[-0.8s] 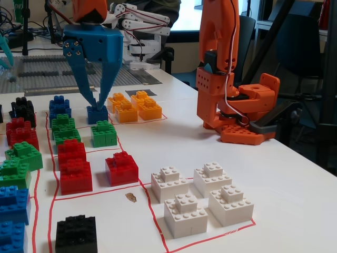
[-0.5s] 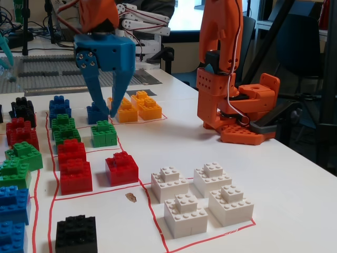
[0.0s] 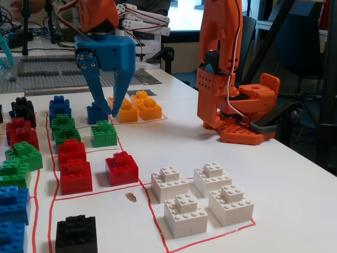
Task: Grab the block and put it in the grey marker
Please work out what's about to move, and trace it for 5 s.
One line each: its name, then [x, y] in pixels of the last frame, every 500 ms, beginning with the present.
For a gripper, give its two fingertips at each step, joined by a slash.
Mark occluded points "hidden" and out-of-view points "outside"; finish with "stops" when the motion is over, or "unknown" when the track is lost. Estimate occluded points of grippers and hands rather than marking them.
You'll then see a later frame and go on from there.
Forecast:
red block: [122, 169] [122, 169] [122, 169] [122, 169] [122, 169] [122, 169] [122, 169] [123, 169] [123, 160] [121, 115] [118, 70]
gripper: [113, 117]/[113, 117] [115, 117]/[115, 117] [130, 111]/[130, 111] [134, 126]/[123, 125] [136, 135]/[107, 137] [139, 150]/[109, 154] [143, 161]/[113, 167] [137, 171]/[113, 174] [138, 171]/[119, 174] [137, 105]/[120, 107] [128, 75]/[114, 77]

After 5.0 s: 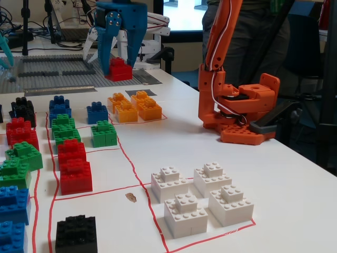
red block: [118, 70] [127, 75] [136, 79] [139, 84] [140, 87] [146, 87] stops
gripper: [128, 75]/[114, 77] [141, 69]/[130, 69] [147, 77]/[137, 78] [147, 85]/[137, 86] [147, 85]/[131, 86] [154, 82]/[145, 83] [129, 68]/[129, 68] [109, 81]/[109, 81] [112, 94]/[112, 94] [116, 99]/[116, 99] [114, 97]/[114, 97]

